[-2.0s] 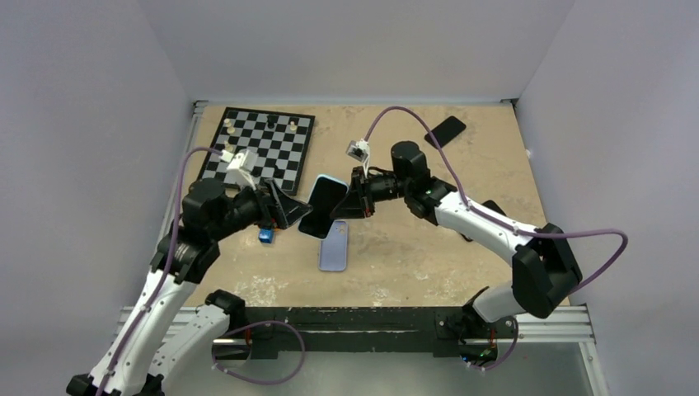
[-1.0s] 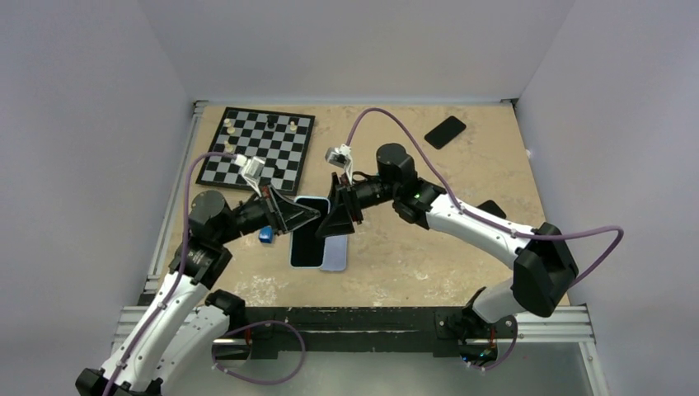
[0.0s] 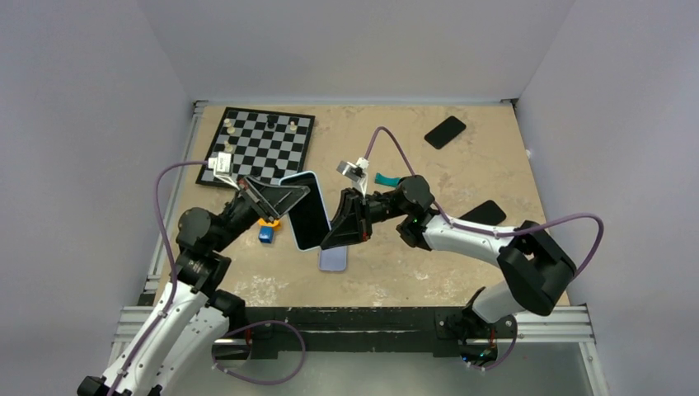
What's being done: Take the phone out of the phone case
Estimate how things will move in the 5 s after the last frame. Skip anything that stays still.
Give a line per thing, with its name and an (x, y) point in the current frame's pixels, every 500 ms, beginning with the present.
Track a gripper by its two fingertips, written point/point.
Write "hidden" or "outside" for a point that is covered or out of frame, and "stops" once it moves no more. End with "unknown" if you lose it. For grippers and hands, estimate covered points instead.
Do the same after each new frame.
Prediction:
black phone: (306, 210) (307, 210) (295, 202) (290, 194) (295, 187) (298, 180) (293, 175) (291, 174) (289, 175) (288, 181) (287, 187)
light blue phone case: (306, 210) (307, 210) (295, 202) (290, 194) (295, 187) (298, 180) (293, 175) (291, 174) (289, 175) (288, 181) (287, 187)
robot's left gripper: (307, 185)/(307, 186) (310, 187)/(309, 186) (305, 182)/(303, 180) (292, 166)/(290, 164) (293, 160)/(291, 160) (293, 152)/(291, 152) (285, 149)/(284, 149) (284, 148)/(283, 148) (282, 150)/(280, 150) (294, 166)/(292, 164) (286, 167)/(284, 165)
robot's right gripper: (321, 244)/(320, 243) (321, 247)/(319, 244) (311, 246)/(308, 241) (303, 218)/(303, 213) (308, 226)/(314, 206) (296, 214)/(304, 194) (288, 205)/(297, 192) (283, 211)/(289, 200) (283, 210)/(284, 208) (284, 224)/(286, 217) (288, 218)/(291, 211)

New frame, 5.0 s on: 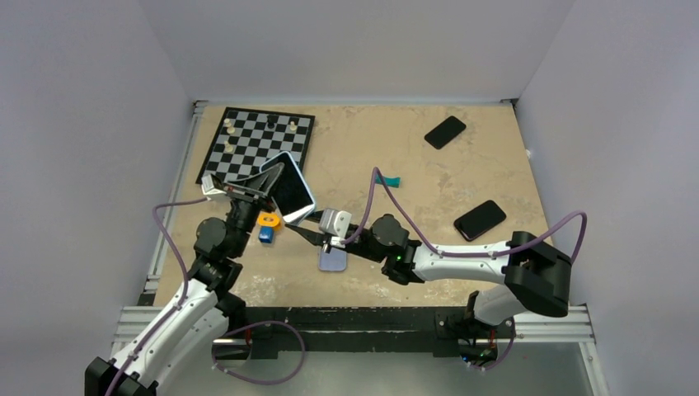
black phone: (287, 187) (297, 197) (305, 195) (305, 196) (303, 199) (294, 193) (287, 185) (291, 179) (302, 189) (308, 191) (309, 190)
light blue phone case: (287, 187) (297, 197) (305, 195) (305, 196) (303, 199) (294, 193) (287, 185) (291, 179) (302, 189) (308, 191) (309, 190)
robot's left gripper: (286, 167)/(284, 164) (299, 174)/(297, 172) (307, 168)/(307, 167) (309, 170)/(309, 170) (307, 170)/(307, 170) (296, 166)/(294, 165) (293, 159)/(291, 158) (296, 151)/(294, 150) (313, 160)/(312, 159) stops
robot's right gripper: (288, 218)/(291, 210) (318, 195)/(319, 193) (327, 237)/(330, 219) (321, 246)/(319, 235) (310, 235)/(310, 234) (297, 230)/(297, 225) (293, 224)/(291, 216) (298, 220)/(297, 215) (314, 230)/(316, 225) (343, 227)/(345, 221) (332, 222)/(332, 220)

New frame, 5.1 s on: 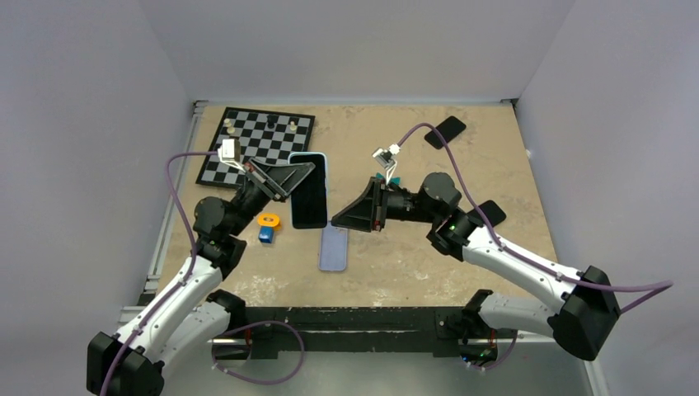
black phone: (309, 190) (308, 191) (310, 191) (324, 194) (331, 200) (332, 199) (329, 197) (427, 143) (454, 141) (463, 140) (461, 144)
light blue phone case: (309, 190) (308, 191) (310, 191) (324, 194) (331, 200) (328, 192) (315, 174) (283, 183) (303, 195) (316, 203) (324, 201)
robot's left gripper: (313, 163)/(312, 163) (314, 163)/(314, 163) (318, 178)/(317, 179) (325, 209)/(318, 227) (323, 221)/(319, 241) (326, 222)/(325, 229) (321, 205)/(322, 206) (287, 209)/(289, 209) (312, 230)/(313, 230) (315, 230)/(317, 231) (320, 227)/(322, 228)
robot's right gripper: (331, 222)/(332, 219) (320, 220)/(320, 218) (313, 210)/(313, 210) (332, 219)/(332, 219) (340, 225)/(340, 225) (341, 222)/(340, 222) (334, 218)/(334, 218) (415, 152)/(415, 153) (459, 153)/(459, 154) (454, 147)/(455, 148) (452, 141)/(462, 157)

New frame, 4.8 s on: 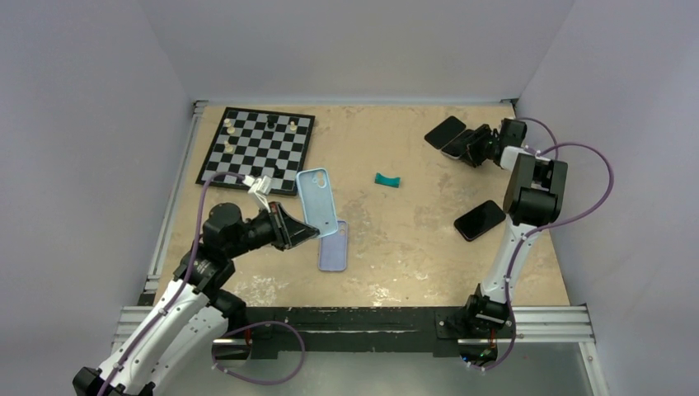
light blue phone case: (317, 202) (331, 201) (333, 220) (336, 235) (336, 242) stops
phone in black case: (479, 220) (479, 220) (479, 220) (479, 220) (479, 220) (479, 220) (479, 220) (479, 220) (477, 219) (470, 217) (443, 208)
robot's left gripper: (316, 229)/(318, 229) (331, 226)/(332, 226) (331, 239)/(333, 239) (325, 260)/(327, 260) (331, 260)/(332, 260) (315, 261)/(332, 261) (309, 246)/(328, 249) (312, 235)/(327, 243) (312, 235)/(327, 245) (308, 235)/(323, 247) (306, 230)/(322, 236)
robot's right gripper: (452, 144)/(457, 155) (456, 154)/(471, 171) (408, 182)/(428, 188) (407, 184)/(426, 188) (406, 186)/(424, 190) (416, 187)/(438, 197) (477, 195)/(497, 219) (478, 203)/(498, 225) (473, 202)/(496, 220) (471, 204)/(488, 216) (437, 190)/(456, 197)

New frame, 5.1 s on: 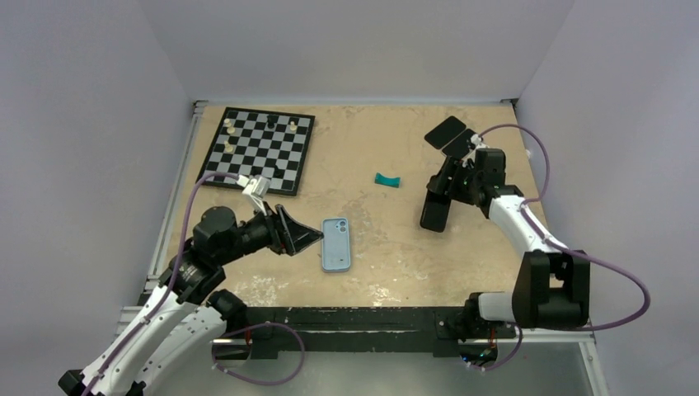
phone in black case: (437, 206) (400, 204) (366, 207) (344, 209) (330, 212) (324, 214) (326, 208) (327, 206) (326, 206) (324, 207) (312, 201)
robot's left gripper: (309, 228)/(323, 233) (326, 220)/(343, 220) (338, 212)/(353, 214) (346, 212)/(348, 212) (324, 212)/(327, 213) (323, 218)/(324, 218) (325, 207)/(326, 208) (326, 208)/(326, 208) (326, 207)/(326, 208) (325, 209)/(324, 210) (313, 197)/(311, 197)
robot's right gripper: (431, 187)/(450, 193) (386, 191)/(403, 194) (350, 187)/(367, 191) (339, 193)/(358, 196) (345, 196)/(367, 188) (344, 246)/(347, 234) (341, 249)/(338, 241) (338, 252)/(336, 247) (335, 254)/(332, 248) (331, 253)/(330, 251) (317, 239)/(316, 236)

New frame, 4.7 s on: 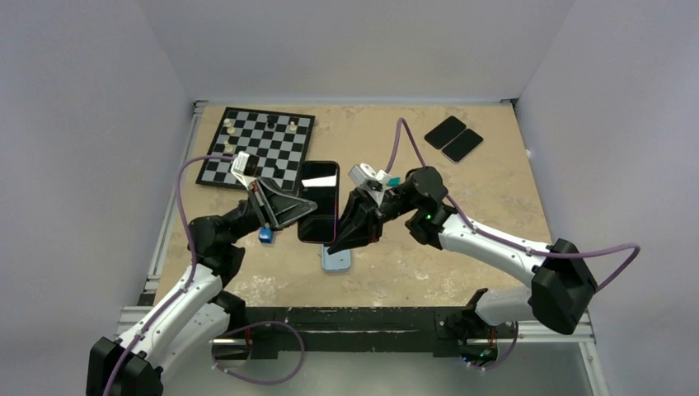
phone in black case: (318, 202) (307, 200) (297, 202) (295, 206) (295, 201) (294, 196) (294, 191) (296, 187) (308, 173) (317, 168) (319, 170)
robot's left gripper: (319, 204)/(317, 204) (311, 189)/(309, 189) (297, 198)/(298, 198) (291, 205)/(292, 205) (295, 199)/(296, 199) (294, 194)/(294, 194) (292, 190)/(292, 190) (297, 187)/(297, 187) (302, 202)/(305, 204) (303, 214)/(309, 223) (305, 204)/(312, 210)
robot's right gripper: (326, 246)/(324, 244) (310, 230)/(310, 228) (314, 231)/(317, 221) (319, 222)/(320, 219) (316, 229)/(316, 226) (314, 230)/(315, 227) (304, 222)/(308, 220) (299, 214)/(301, 214) (298, 206)/(298, 206) (316, 193)/(316, 194) (320, 198)/(320, 198)

